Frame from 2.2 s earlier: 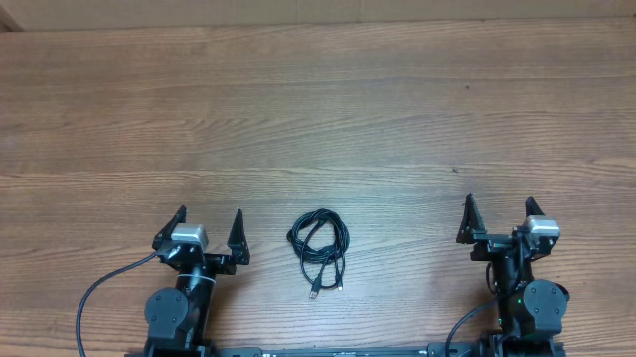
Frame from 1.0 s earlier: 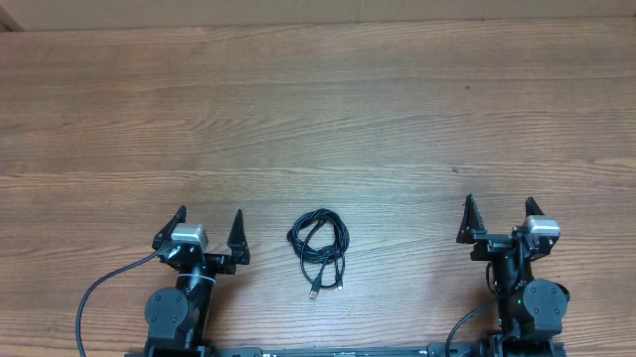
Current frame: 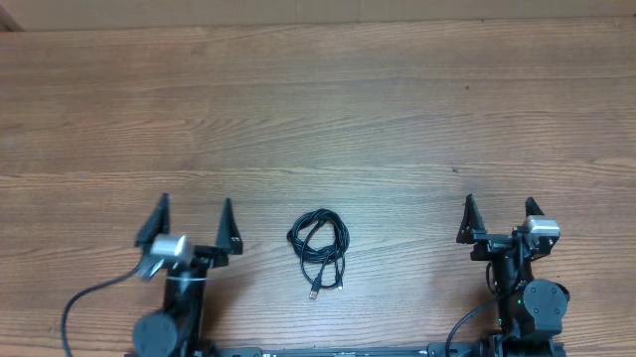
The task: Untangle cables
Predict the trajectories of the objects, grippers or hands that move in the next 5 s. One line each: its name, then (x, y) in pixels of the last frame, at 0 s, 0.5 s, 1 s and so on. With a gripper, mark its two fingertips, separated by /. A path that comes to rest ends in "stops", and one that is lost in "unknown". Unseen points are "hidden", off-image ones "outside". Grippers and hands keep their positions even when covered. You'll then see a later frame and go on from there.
robot's left gripper: (167, 194)/(225, 199) (185, 210)/(236, 212) (185, 210)/(236, 212) (181, 204)/(234, 206) (175, 196)/(231, 201) (161, 195)/(219, 196) (174, 193)/(227, 199) (179, 191)/(234, 208) (181, 190)/(238, 210) (213, 175)/(262, 180) (260, 203)/(296, 192)

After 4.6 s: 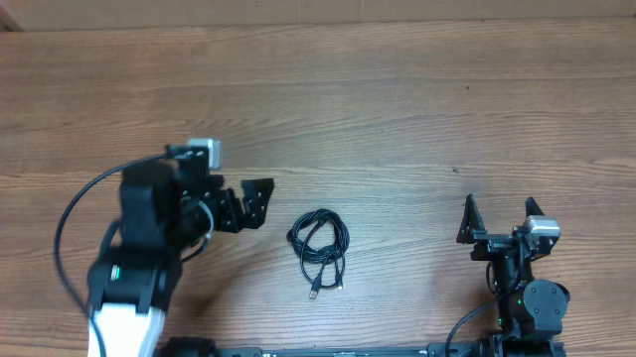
black coiled cable bundle: (320, 245) (320, 245) (320, 245) (320, 245) (320, 245) (320, 245) (320, 245) (320, 246) (320, 250) (317, 258) (315, 265)
robot's left gripper: (226, 181)/(272, 183) (269, 207)/(301, 192) (268, 244)/(311, 231) (280, 250)/(324, 241) (271, 248)/(315, 235) (268, 252)/(309, 238) (278, 242)/(311, 220) (276, 258)/(305, 235) (293, 257)/(299, 251) (297, 266)/(300, 263) (274, 255)/(298, 225)

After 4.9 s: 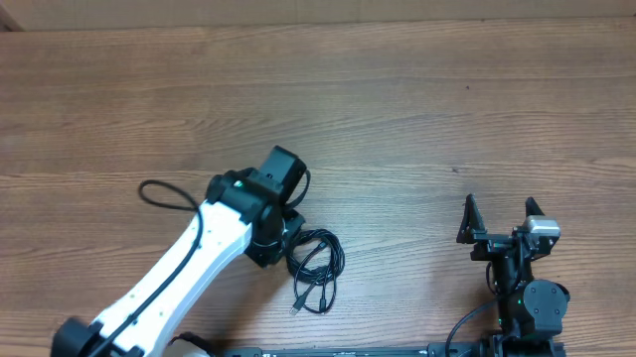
black coiled cable bundle: (315, 265) (315, 265) (314, 263) (310, 251) (306, 240) (303, 218) (301, 205) stops
robot's left gripper: (280, 252)/(289, 241) (288, 226)/(329, 221) (327, 249)/(351, 231) (339, 254)/(344, 250) (322, 212)/(322, 212) (306, 171)/(314, 136) (311, 128)/(337, 104) (209, 113)/(264, 114) (255, 147)/(285, 167) (267, 173)/(287, 187) (272, 169)/(289, 179)

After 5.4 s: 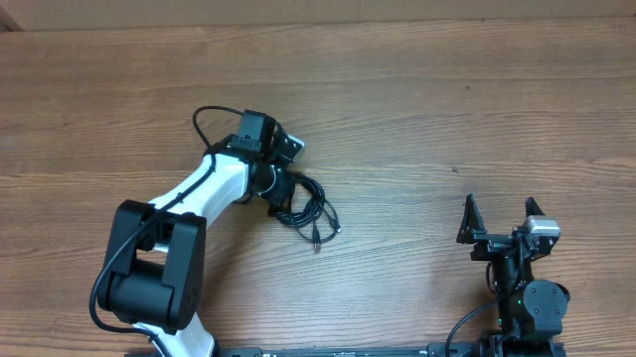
black coiled cable bundle: (301, 205) (306, 193) (308, 190) (310, 192) (307, 194) (305, 197) (293, 206) (277, 210) (282, 234) (297, 245) (303, 240)
robot's left gripper: (284, 187)/(286, 188) (271, 195)/(272, 195) (273, 192)/(300, 179) (259, 178)/(287, 177) (274, 191)/(291, 190) (277, 196)/(279, 196) (264, 199)/(266, 199) (234, 214)/(236, 213) (248, 242)/(250, 242) (269, 263)/(271, 262) (275, 248)/(277, 247)
robot's right gripper: (473, 197)/(526, 199) (473, 197)/(526, 199) (473, 197)/(526, 199) (473, 197)/(526, 200) (473, 197)/(526, 199) (473, 197)/(526, 200) (473, 197)/(526, 200) (473, 197)/(526, 199) (473, 197)/(526, 200) (472, 197)/(525, 199) (426, 222)/(461, 203)

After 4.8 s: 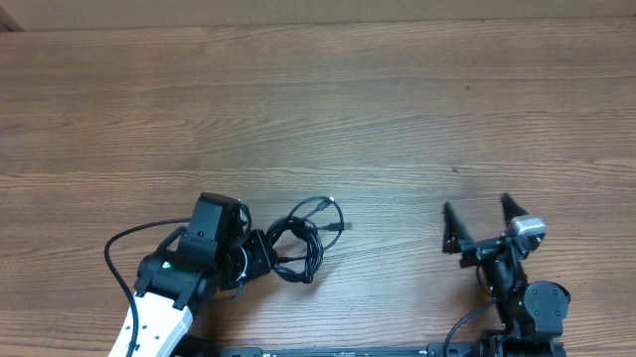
black coiled cable bundle: (301, 243) (308, 233) (330, 227) (328, 227) (326, 228) (326, 229) (334, 234) (334, 238) (325, 240) (324, 243) (320, 249)
robot's left gripper: (272, 256)/(274, 255) (280, 250)/(281, 249) (301, 239)/(303, 238) (291, 233)/(293, 232) (290, 233)/(292, 232) (301, 243)/(303, 243) (307, 245)/(309, 245) (288, 258)/(289, 257) (288, 255)/(290, 254) (290, 255)/(292, 254) (283, 264)/(284, 263)
robot's right gripper: (447, 206)/(496, 195) (414, 241)/(417, 237) (412, 244)/(412, 244) (418, 236)/(413, 243) (417, 230)/(427, 242) (394, 262)/(408, 264) (388, 258)/(400, 262) (361, 252)/(370, 257) (348, 248)/(356, 255) (353, 249)/(353, 249) (388, 258)/(389, 258)

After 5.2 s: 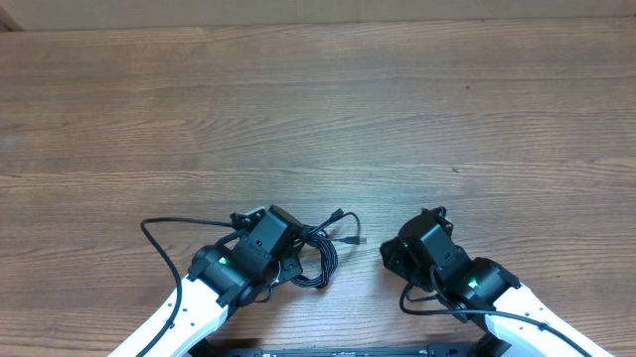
black coiled cable bundle: (318, 252) (319, 256) (320, 255) (323, 252) (327, 247) (331, 251) (327, 262) (320, 259) (316, 251) (313, 245) (313, 244)
robot's left gripper: (283, 263)/(284, 262) (284, 264)/(286, 264) (272, 270)/(274, 270) (291, 261)/(292, 260) (302, 261)/(303, 261) (304, 259)/(306, 259) (303, 253)/(304, 252) (305, 254)/(306, 253) (286, 257)/(287, 256) (280, 256)/(281, 256) (288, 261)/(288, 260)
robot's right gripper: (385, 249)/(395, 255) (357, 257)/(379, 262) (345, 282)/(365, 282) (336, 267)/(351, 265) (338, 245)/(344, 244) (337, 253)/(338, 253) (330, 282)/(330, 282) (328, 288)/(329, 285) (346, 278)/(361, 276) (324, 278)/(343, 273) (322, 255)/(348, 246)

